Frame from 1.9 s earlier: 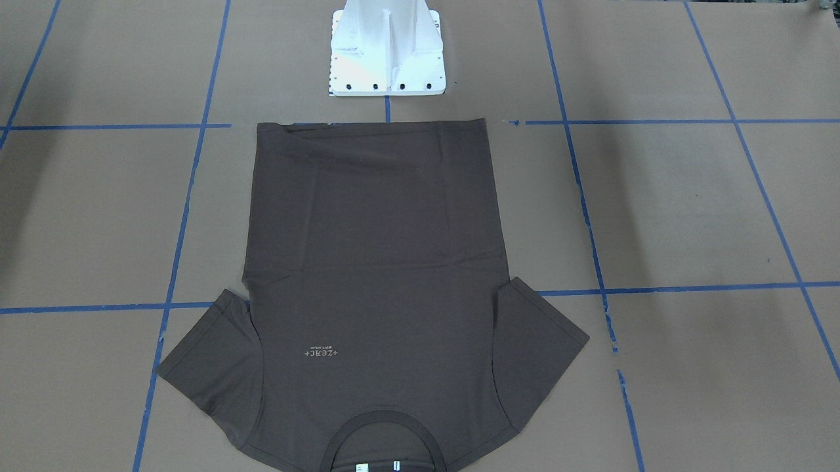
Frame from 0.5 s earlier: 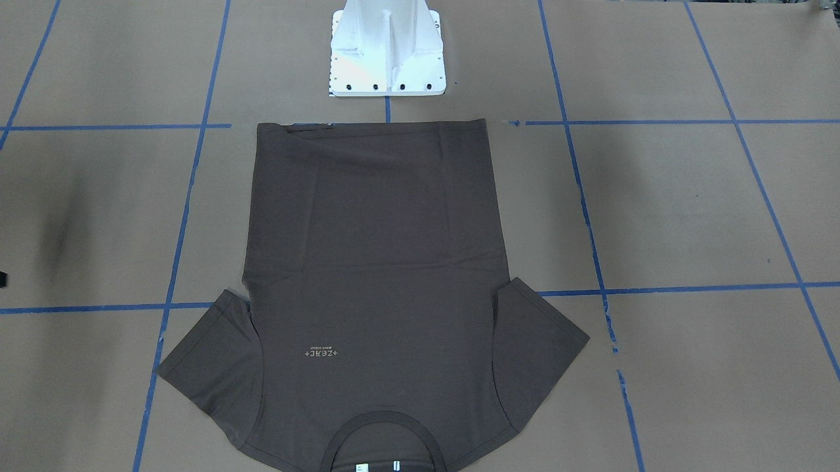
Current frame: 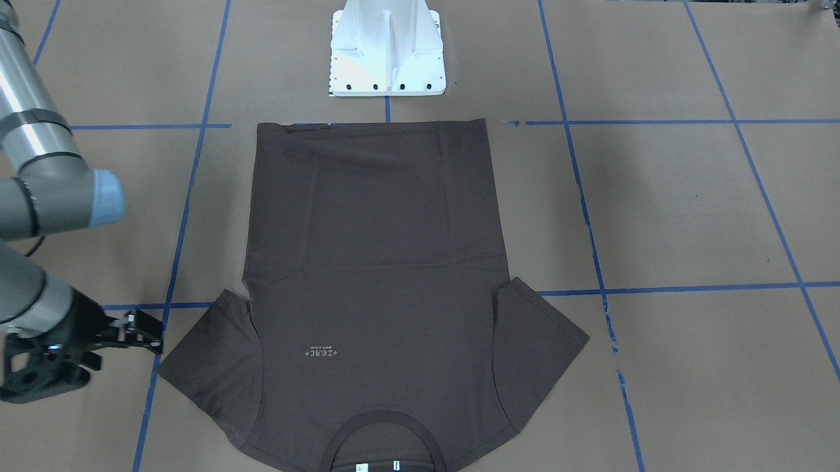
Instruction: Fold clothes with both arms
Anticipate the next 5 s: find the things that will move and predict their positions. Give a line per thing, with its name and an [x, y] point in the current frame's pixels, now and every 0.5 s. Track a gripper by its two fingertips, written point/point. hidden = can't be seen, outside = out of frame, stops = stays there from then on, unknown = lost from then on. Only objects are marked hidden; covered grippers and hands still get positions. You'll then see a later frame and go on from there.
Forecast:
robot's left gripper: outside outside outside outside outside outside outside outside outside outside outside/[812, 237]
robot's right gripper: [154, 348]/[97, 363] [195, 363]/[141, 374] [191, 366]/[138, 374] [197, 366]/[149, 374] [185, 368]/[161, 372] [175, 370]/[171, 371] [189, 375]/[187, 376] [260, 365]/[259, 365] [307, 360]/[306, 360] [331, 360]/[304, 365] [340, 337]/[284, 342]

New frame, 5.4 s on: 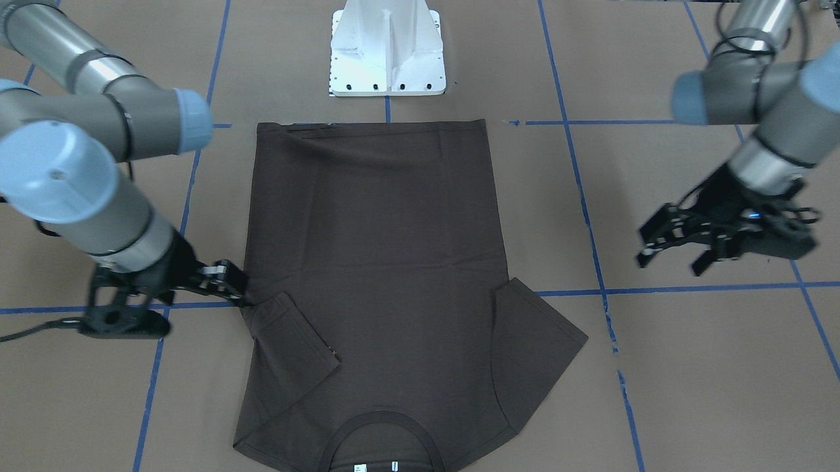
robot's left gripper: [695, 274]/[643, 265] [611, 310]/[564, 314] [612, 343]/[566, 350] [596, 339]/[551, 345] [595, 339]/[554, 345] [588, 342]/[558, 346] [574, 344]/[562, 345] [559, 342]/[558, 342] [495, 341]/[493, 341] [440, 344]/[439, 344] [410, 330]/[392, 333]
robot's right gripper: [240, 301]/[180, 301] [155, 288]/[93, 292] [151, 286]/[89, 291] [155, 287]/[94, 291] [158, 287]/[96, 292] [158, 288]/[97, 292] [157, 288]/[96, 293] [156, 289]/[94, 293] [153, 289]/[92, 293] [149, 292]/[89, 297] [148, 294]/[88, 298]

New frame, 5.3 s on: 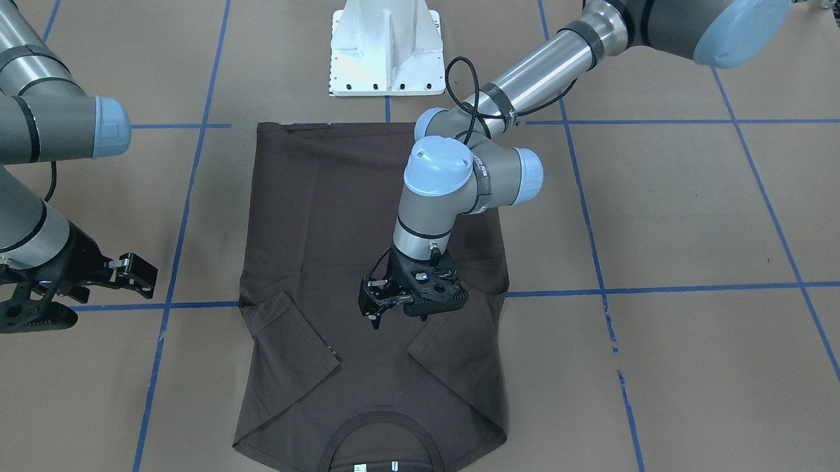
robot's left gripper: [417, 320]/[376, 326] [463, 270]/[415, 272] [497, 216]/[447, 213] [500, 214]/[450, 211] [499, 214]/[450, 211] [498, 215]/[449, 211] [498, 215]/[448, 212] [496, 215]/[446, 211] stops
robot's right gripper: [150, 293]/[90, 297] [186, 248]/[136, 250] [260, 157]/[219, 156] [283, 119]/[246, 117] [284, 122]/[246, 119] [281, 134]/[244, 130] [296, 142]/[259, 138] [287, 143]/[250, 138] [281, 143]/[244, 138] [279, 141]/[255, 138] [271, 137]/[267, 137]

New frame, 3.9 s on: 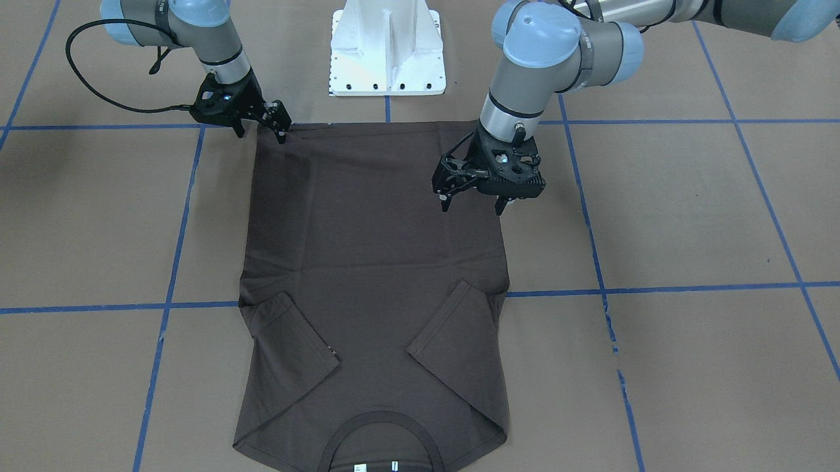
dark brown T-shirt: [374, 302] [374, 302] [374, 302] [373, 302] [373, 302] [373, 302] [373, 302] [373, 302] [373, 302] [373, 302] [370, 281]
robot's left gripper: [494, 214]/[445, 210] [493, 213]/[444, 209] [492, 213]/[443, 208] [491, 209]/[441, 205] [491, 155]/[447, 155] [487, 130]/[452, 141] [488, 116]/[458, 130] [487, 115]/[458, 130] [486, 121]/[462, 133] [477, 127]/[470, 130] [471, 117]/[470, 117]
robot's right gripper: [281, 143]/[244, 138] [279, 141]/[253, 138] [273, 138]/[265, 137] [269, 135]/[268, 135] [257, 138]/[256, 138] stops

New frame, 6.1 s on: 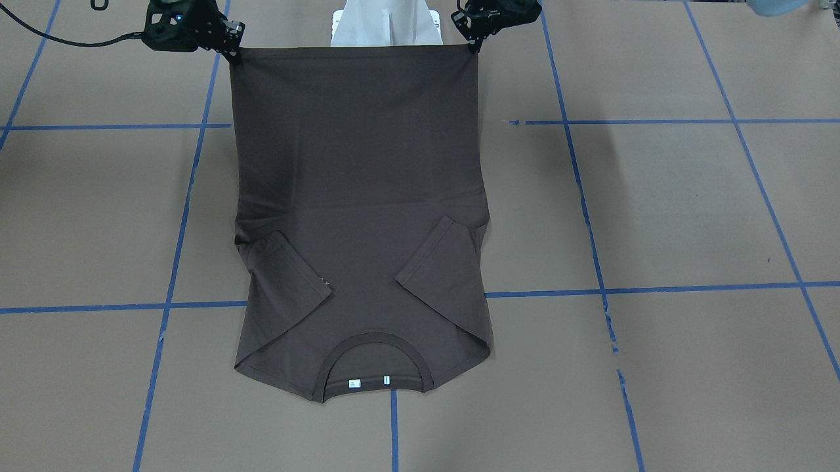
dark brown T-shirt: [361, 219] [362, 235] [363, 251] [364, 265] [364, 277] [363, 286] [362, 289] [361, 293] stops
robot's left gripper: [473, 55]/[472, 55] [469, 56]/[468, 56] [481, 95]/[480, 95] [499, 161]/[498, 161] [507, 232]/[506, 233] [515, 281]/[514, 281] [514, 311]/[512, 312] [511, 319]/[510, 319] [507, 320]/[506, 320] [504, 320]/[503, 321] [517, 319]/[491, 328]
robot's right gripper: [237, 64]/[236, 64] [253, 85]/[252, 85] [246, 141]/[245, 141] [215, 194]/[214, 194] [215, 237]/[214, 237] [218, 287]/[217, 286] [222, 317]/[221, 317] [203, 332]/[202, 331] [208, 333]/[207, 332] [219, 335]/[217, 335] [230, 339]/[208, 329]

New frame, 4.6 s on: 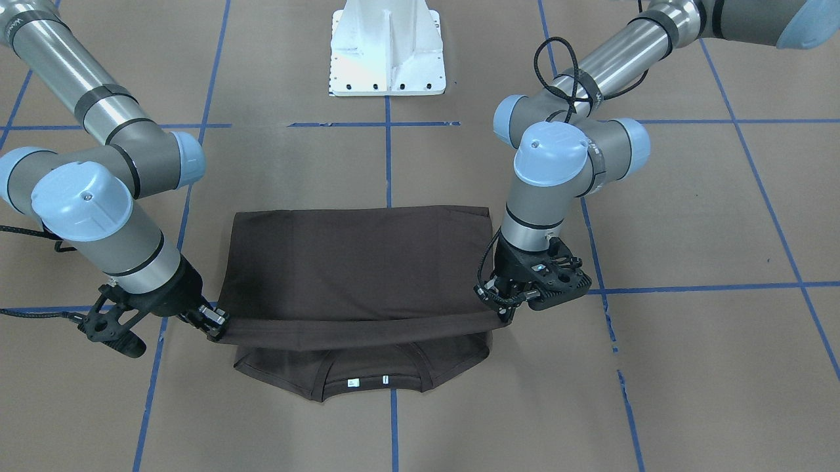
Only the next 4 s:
robot's left gripper: [504, 321]/[502, 321] [520, 318]/[489, 329] [522, 312]/[477, 328] stops
robot's right gripper: [219, 337]/[216, 336] [234, 335]/[202, 323] [235, 268]/[196, 262] [251, 219]/[212, 216] [259, 215]/[223, 213] [250, 221]/[228, 219] [246, 222]/[227, 221] [242, 222]/[231, 221] [238, 220]/[238, 220]

